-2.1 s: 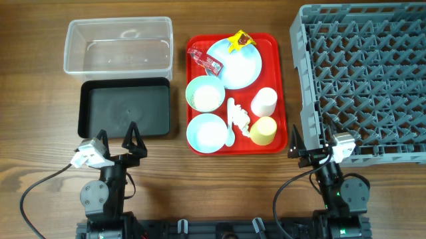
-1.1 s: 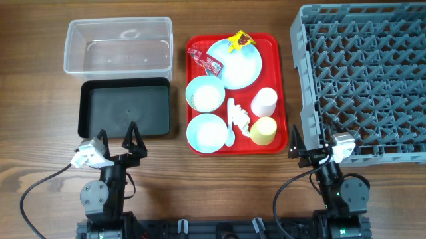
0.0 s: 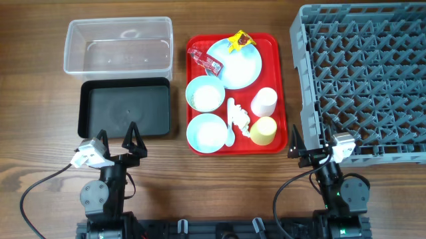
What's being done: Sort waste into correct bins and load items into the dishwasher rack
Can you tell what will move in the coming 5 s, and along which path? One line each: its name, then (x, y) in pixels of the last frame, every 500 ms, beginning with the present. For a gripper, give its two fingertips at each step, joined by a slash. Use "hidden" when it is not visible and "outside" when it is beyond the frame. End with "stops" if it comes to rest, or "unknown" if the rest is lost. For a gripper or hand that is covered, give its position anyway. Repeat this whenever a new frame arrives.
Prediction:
red wrapper: (205, 60) (205, 60) (205, 60) (205, 60) (205, 60) (205, 60) (205, 61) (206, 62) (213, 67) (219, 67) (223, 67)
robot's left gripper: (104, 131)/(133, 124) (104, 131)/(133, 124) (105, 131)/(133, 124) (104, 131)/(133, 124) (110, 123)/(140, 122) (95, 90)/(131, 79) (159, 75)/(192, 73) (196, 50)/(219, 49) (206, 65)/(211, 65) (209, 62)/(212, 62) (212, 55)/(233, 54)
robot's right gripper: (293, 125)/(327, 119) (293, 125)/(327, 119) (293, 125)/(327, 119) (293, 125)/(327, 119) (302, 120)/(340, 112) (292, 62)/(328, 50) (273, 56)/(301, 58) (278, 70)/(307, 75) stops

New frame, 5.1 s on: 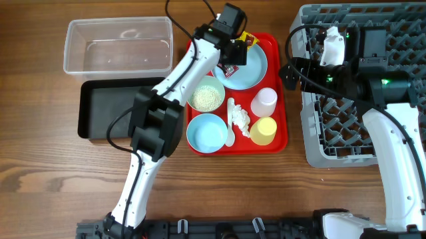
red wrapper: (224, 67) hidden hidden hidden (144, 68) (150, 68) stops
yellow wrapper: (246, 42) (246, 42) (246, 42) (246, 42) (246, 42) (256, 51) (268, 65) (272, 69) hidden hidden hidden
robot's left gripper: (221, 56)/(242, 56) (224, 61)/(239, 62) (230, 55)/(230, 55) (141, 30)/(166, 23) (231, 31)/(261, 35) (240, 39)/(255, 40) (261, 56)/(263, 56) (253, 47)/(265, 50) (264, 76)/(274, 80) (241, 44)/(241, 44) (132, 49)/(161, 37)
robot's right gripper: (280, 72)/(310, 77) (280, 74)/(310, 79) (280, 74)/(310, 79) (280, 75)/(310, 80) (280, 80)/(311, 86) (282, 81)/(314, 86) (283, 81)/(314, 87) (283, 81)/(314, 87) (283, 81)/(315, 87) (283, 81)/(315, 87) (283, 76)/(315, 82)

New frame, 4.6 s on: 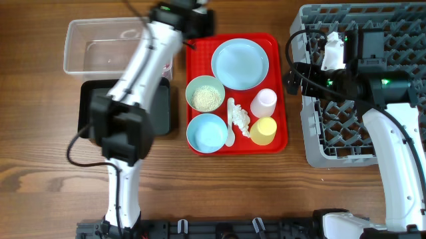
crumpled white napkin: (241, 119) (241, 119) (241, 119) (240, 121) hidden (152, 44) hidden (150, 54) stops
green bowl: (205, 94) (205, 94) (205, 94) (205, 94) (205, 94) (205, 94) (205, 94) (205, 94) (205, 94) (181, 91) (140, 108)
white rice: (206, 98) (206, 98) (206, 98) (206, 98) (206, 98) (206, 98) (206, 98) (206, 98) (206, 98) (182, 96) (136, 112)
robot's left gripper: (214, 30)/(214, 30) (142, 54)/(171, 45) (225, 113)/(248, 121) (241, 119)/(247, 121) (241, 108)/(241, 108) (155, 42)/(155, 42) (164, 61)/(195, 57) (219, 93)/(232, 96) (223, 98)/(223, 98) (202, 91)/(202, 91) (157, 107)/(157, 107)

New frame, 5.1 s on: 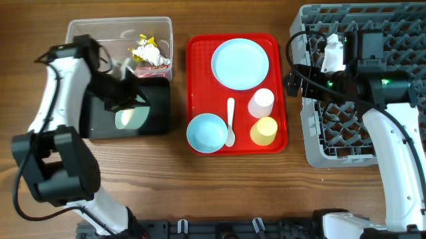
green bowl: (132, 112) (131, 94) (130, 87) (128, 82) (127, 91) (132, 103) (165, 96) (199, 88) (206, 87) stops
robot's left gripper: (151, 104)/(151, 104) (140, 85)/(140, 85) (134, 75)/(134, 75) (126, 67)/(126, 67) (129, 73)/(129, 73) (148, 103)/(148, 103) (214, 79)/(214, 79) (208, 80)/(231, 82) (166, 60)/(204, 57) (91, 108)/(123, 88) (91, 108)/(123, 88)
robot's right gripper: (283, 81)/(315, 87) (283, 81)/(315, 88) (283, 81)/(315, 88) (283, 81)/(315, 88) (283, 81)/(315, 88) (283, 81)/(314, 88) (284, 80)/(315, 88) (284, 80)/(315, 88) (284, 75)/(315, 82) (259, 108)/(293, 109) (252, 127)/(282, 129)

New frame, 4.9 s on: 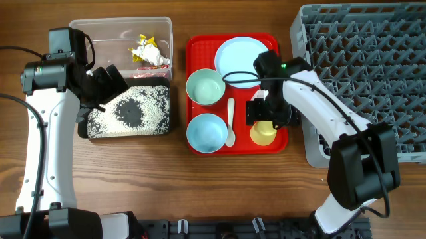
yellow cup: (264, 131) (264, 137) (262, 134) (260, 132) (257, 129) (359, 121) (425, 119) (417, 128) (409, 137) (406, 141) (406, 141)
robot's right gripper: (252, 125)/(283, 126) (258, 125)/(271, 126) (254, 117)/(278, 118) (249, 135)/(273, 134) (248, 125)/(270, 125) (350, 88)/(372, 102) outside (410, 115)/outside (412, 112)/outside (257, 77)/(287, 82) (250, 104)/(273, 105)

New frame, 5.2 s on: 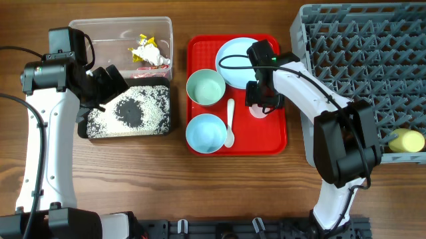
pale pink cup: (261, 103) (286, 86) (385, 118) (375, 132) (373, 135) (382, 136) (381, 140) stops
light blue plate: (244, 63) (244, 63) (244, 63) (244, 63) (244, 63) (244, 63) (244, 63) (244, 63) (241, 64) (251, 50) (280, 22)
robot's right gripper: (252, 104)/(270, 105) (279, 82)/(301, 86) (381, 106)/(400, 123) (365, 129)/(381, 146) (369, 124)/(384, 142) (379, 127)/(395, 145) (379, 126)/(396, 148) (348, 75)/(381, 95) (248, 85)/(267, 92) (262, 82)/(263, 82) outside

